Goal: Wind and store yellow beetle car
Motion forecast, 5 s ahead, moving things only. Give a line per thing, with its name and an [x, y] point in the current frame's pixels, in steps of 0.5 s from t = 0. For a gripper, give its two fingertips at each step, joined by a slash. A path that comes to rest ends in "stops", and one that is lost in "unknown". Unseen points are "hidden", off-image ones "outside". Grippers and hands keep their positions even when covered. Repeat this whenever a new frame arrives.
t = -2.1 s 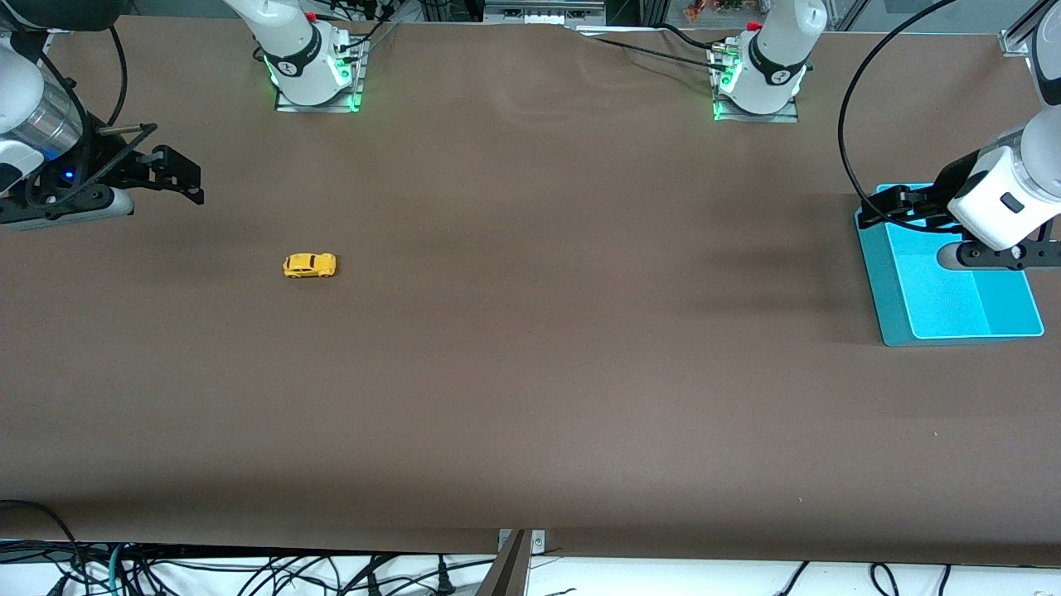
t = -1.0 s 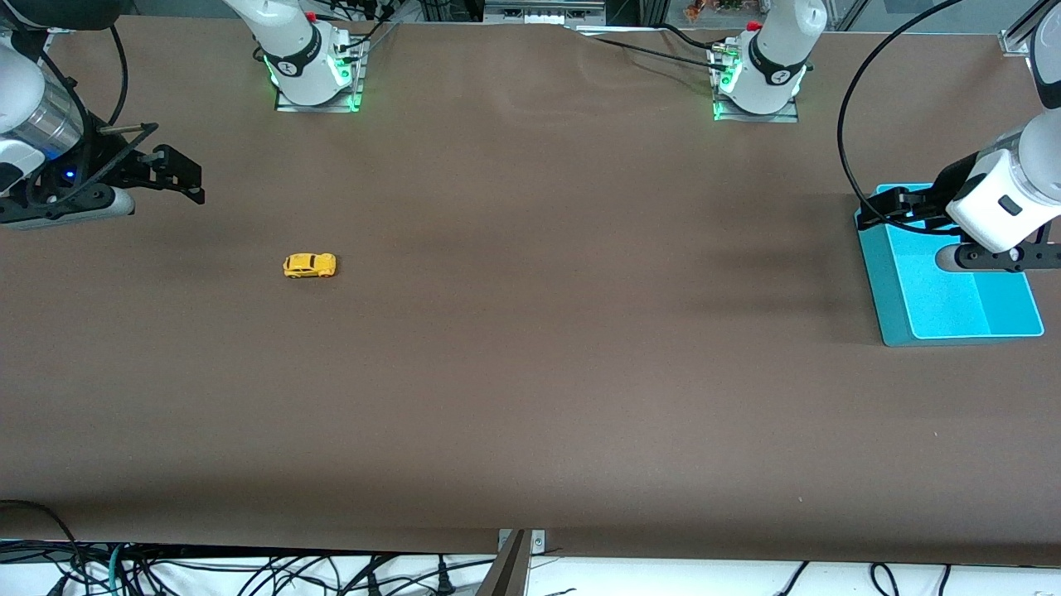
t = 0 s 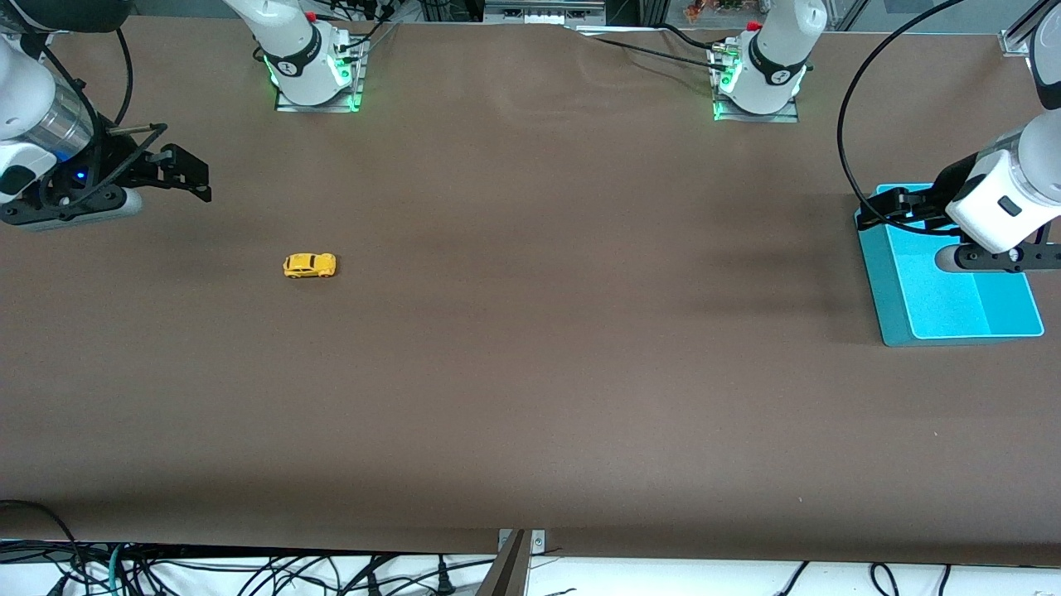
yellow beetle toy car: [310, 265] [310, 265] [310, 265] [310, 265] [310, 265] [310, 265] [310, 265] [310, 265] [310, 265] [315, 269] [328, 277]
robot's right gripper: [142, 207]/[205, 196] [146, 210]/[208, 199] [149, 211]/[210, 201] [153, 211]/[214, 201] [170, 214]/[228, 203] [215, 245]/[264, 221] [253, 268]/[284, 230] [286, 284]/[303, 244] [299, 279]/[312, 242] [305, 272]/[311, 256] [326, 284]/[331, 268]

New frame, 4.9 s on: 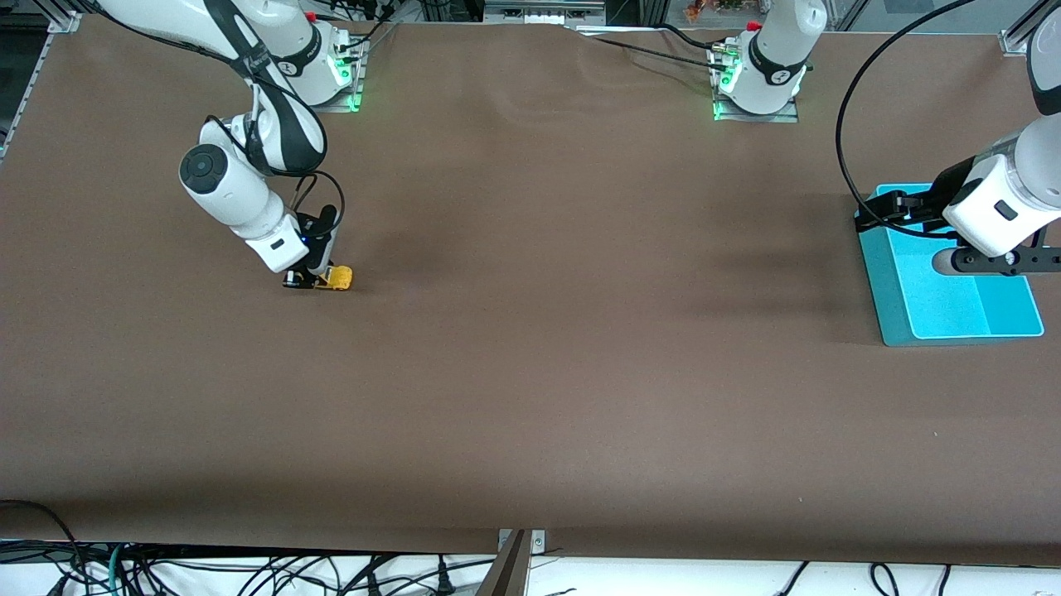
yellow beetle toy car: [327, 276] [330, 279] [334, 282] [310, 284] [279, 284] [248, 285] [237, 285] [247, 285] [356, 290] [585, 303] [790, 313]
robot's right gripper: [321, 283]/[326, 266] [334, 288]/[339, 272] [333, 289]/[336, 273] [324, 291]/[327, 274] [288, 292]/[292, 276] [241, 292]/[245, 275] [231, 291]/[235, 275] [243, 299]/[250, 269] [246, 317]/[250, 274] [205, 319]/[215, 270] [155, 306]/[187, 256]

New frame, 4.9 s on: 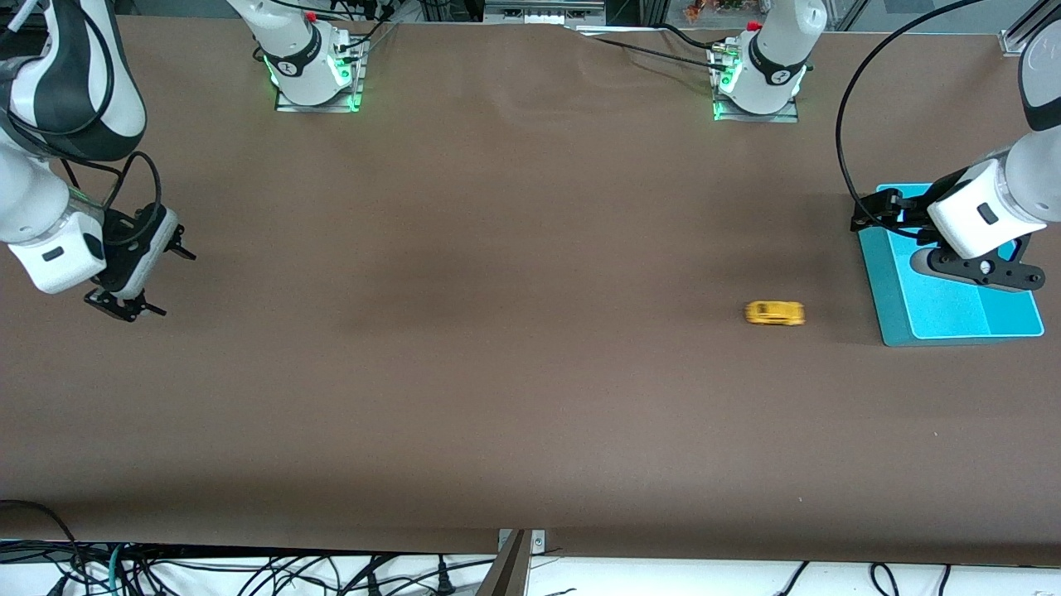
yellow beetle toy car: [774, 313] [837, 314] [849, 315] stops
robot's left gripper: [855, 225]/[915, 238] [816, 215]/[867, 245] [804, 210]/[843, 250] [800, 220]/[825, 265] [829, 238]/[843, 285] [851, 266]/[856, 311] [857, 274]/[858, 318] stops
robot's right gripper: [163, 311]/[189, 261] [131, 281]/[179, 242] [123, 248]/[182, 229] [116, 228]/[178, 217] [123, 228]/[185, 216] stops

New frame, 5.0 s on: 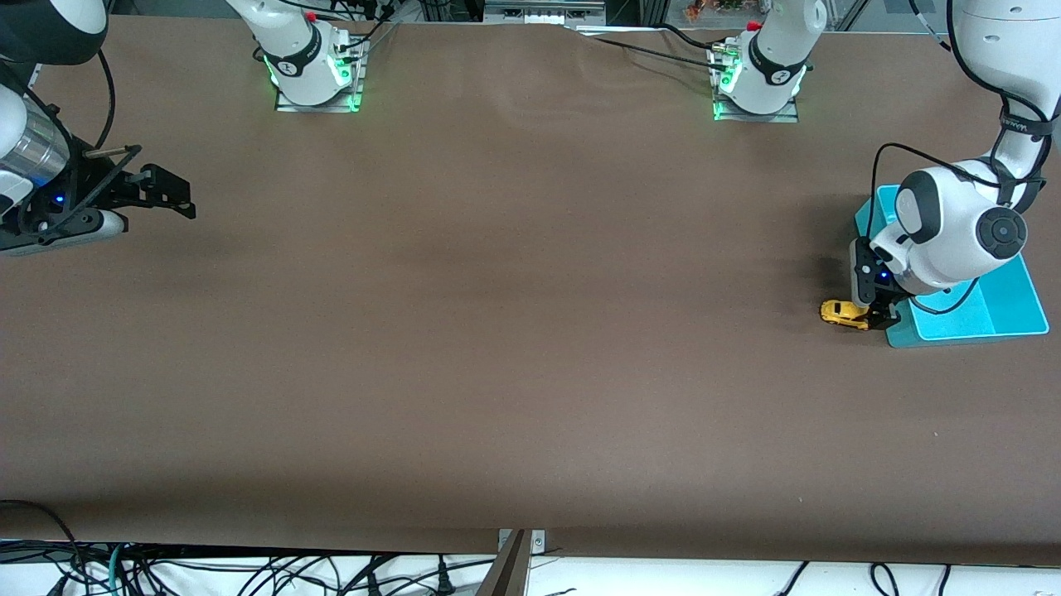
yellow beetle toy car: [847, 315] [844, 313] [842, 309] [843, 301] [853, 285] [899, 262] [948, 247] [933, 263] [927, 270] stops
robot's left gripper: [858, 279]/[860, 320] [850, 280]/[852, 320] [846, 280]/[847, 319] [846, 293]/[846, 312] [833, 284]/[834, 304] [913, 252]/[916, 274] [955, 236]/[960, 257] [934, 255]/[939, 274] [923, 263]/[927, 282] [925, 249]/[933, 290] [938, 245]/[947, 289]

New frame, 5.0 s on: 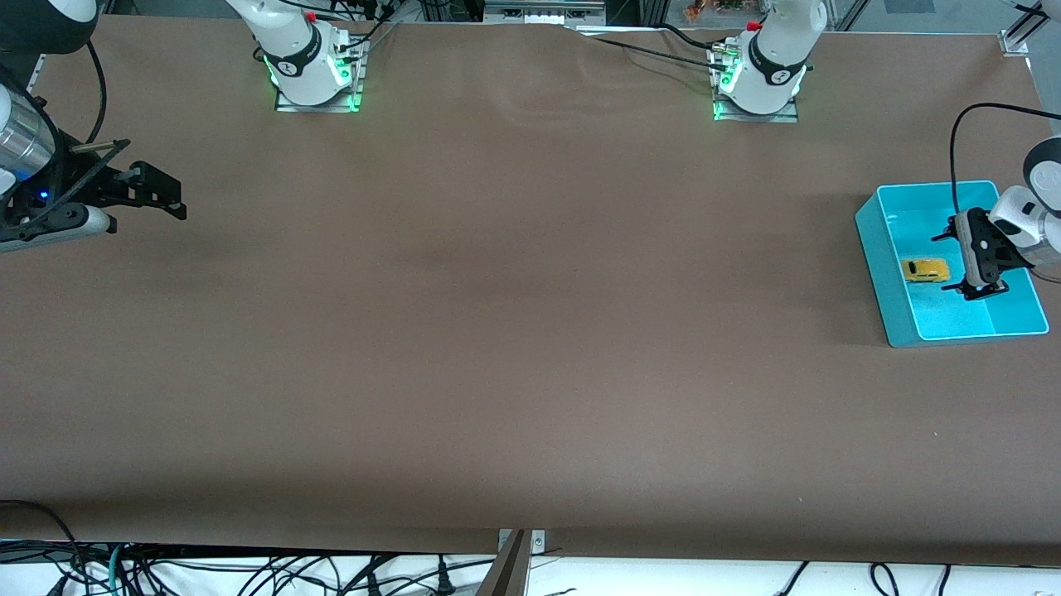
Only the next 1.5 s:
robot's left gripper: [936, 244]/[946, 289] [884, 246]/[901, 293] [834, 251]/[878, 294] [822, 243]/[882, 258]

